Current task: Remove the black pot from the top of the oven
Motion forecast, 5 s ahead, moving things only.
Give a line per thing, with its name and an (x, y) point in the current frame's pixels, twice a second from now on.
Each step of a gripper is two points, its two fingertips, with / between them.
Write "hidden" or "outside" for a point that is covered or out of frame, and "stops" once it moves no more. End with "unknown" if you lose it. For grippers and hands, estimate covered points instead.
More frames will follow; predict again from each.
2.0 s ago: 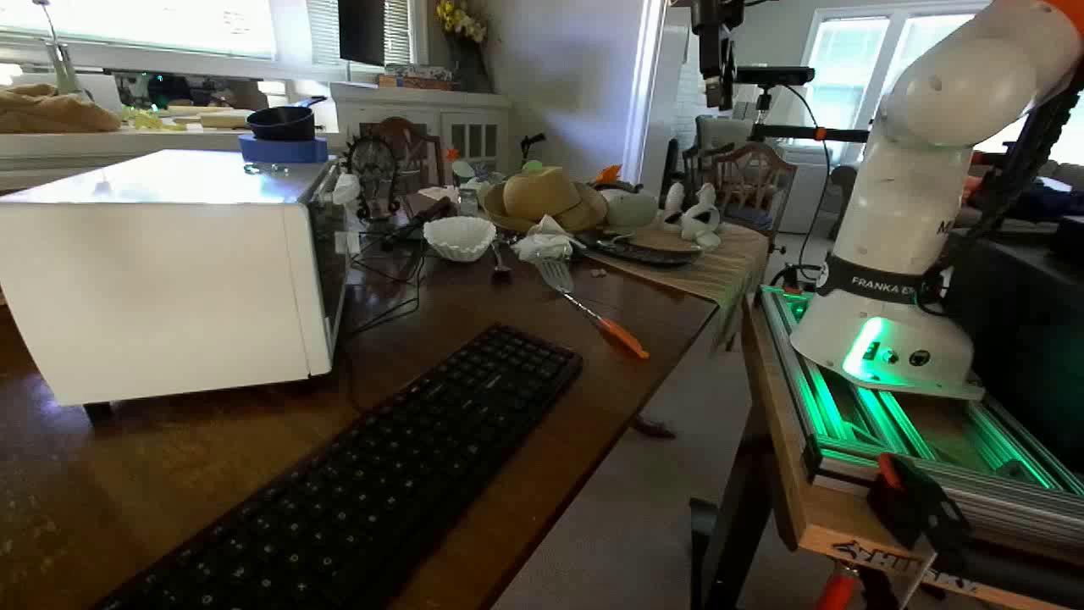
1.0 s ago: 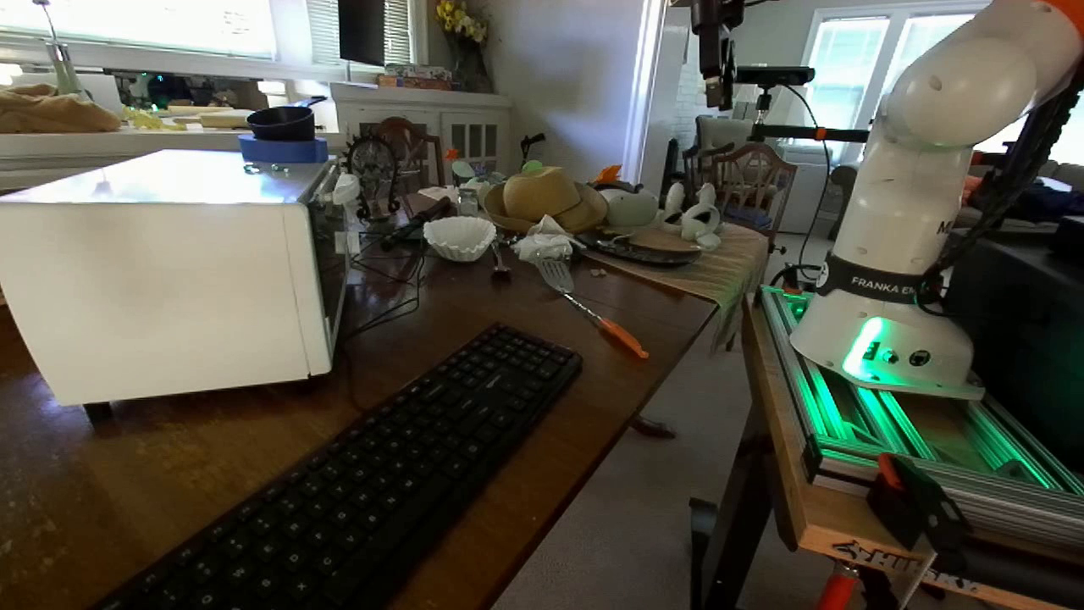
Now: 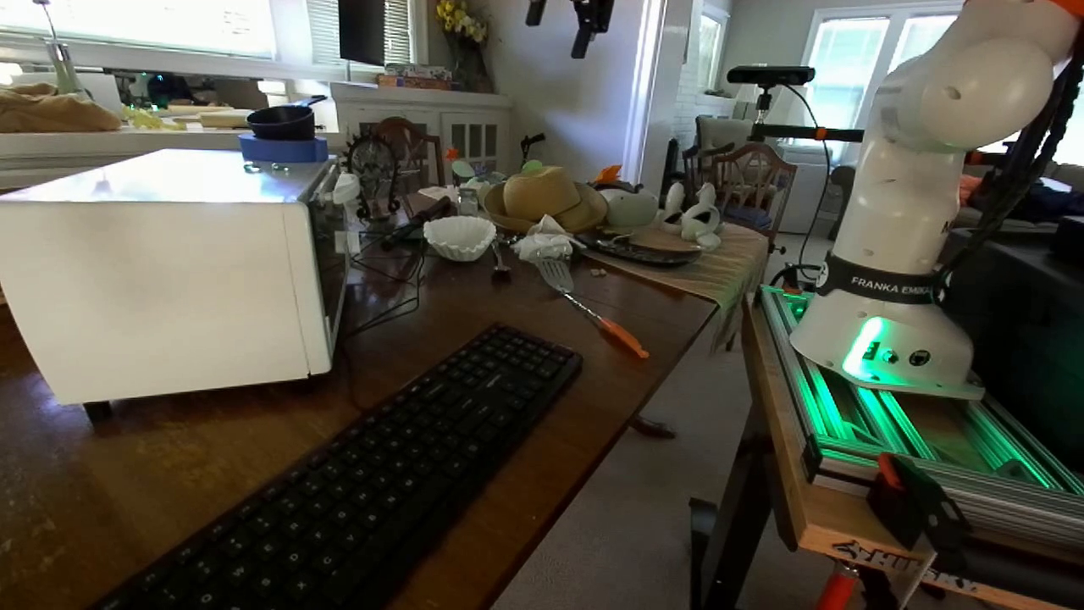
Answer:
gripper: (576, 59)/(535, 29) (483, 43)/outside (449, 51)/(399, 6) (448, 49)/(397, 4) (412, 61)/(360, 13) (375, 86)/(322, 39) (366, 50)/(307, 6) (357, 62)/(297, 26) (353, 65)/(293, 31) (344, 65)/(283, 34) (345, 86)/(286, 61)

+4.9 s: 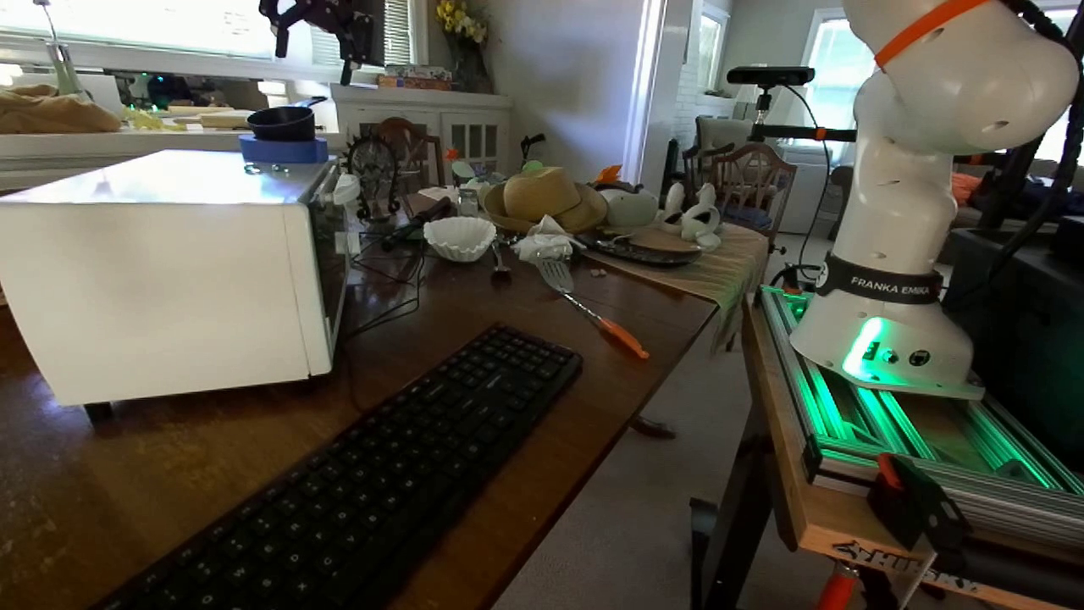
small black pot: (283, 124) (283, 124) (283, 124) (282, 110) (280, 97) (295, 85) (340, 77) (386, 69) (437, 98) (491, 145) (503, 172)
gripper: (345, 84)/(286, 58) (341, 96)/(283, 73) (338, 107)/(286, 88) (332, 116)/(297, 105) (309, 101)/(305, 99) (302, 63)/(299, 61) (322, 47)/(319, 45) (368, 63)/(365, 61) (451, 103)/(449, 100) (490, 156)/(489, 154) (489, 156)/(487, 153)

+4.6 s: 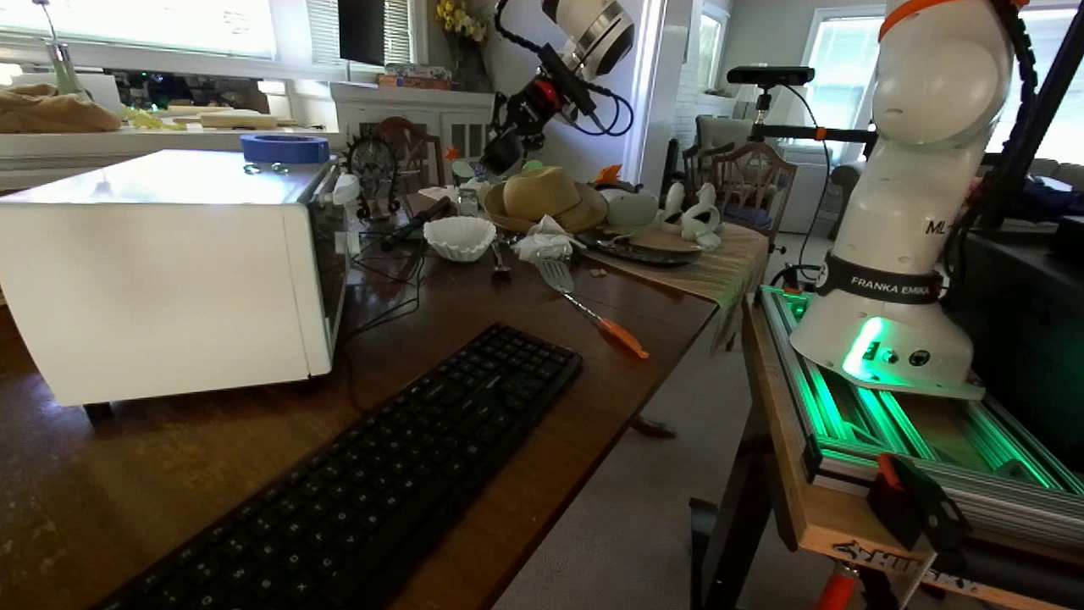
small black pot: (501, 154) (503, 176) (505, 198) (508, 219) (517, 240) (525, 257) (519, 268) (510, 278) stops
gripper: (490, 157)/(488, 155) (487, 157)/(485, 155) (481, 186)/(479, 183) (489, 217)/(487, 215) (492, 232)/(490, 230) (497, 247)/(495, 245) (497, 258)/(495, 256) (493, 258)/(483, 247) (506, 261)/(479, 231) (542, 203)/(511, 168) (603, 156)/(570, 136)

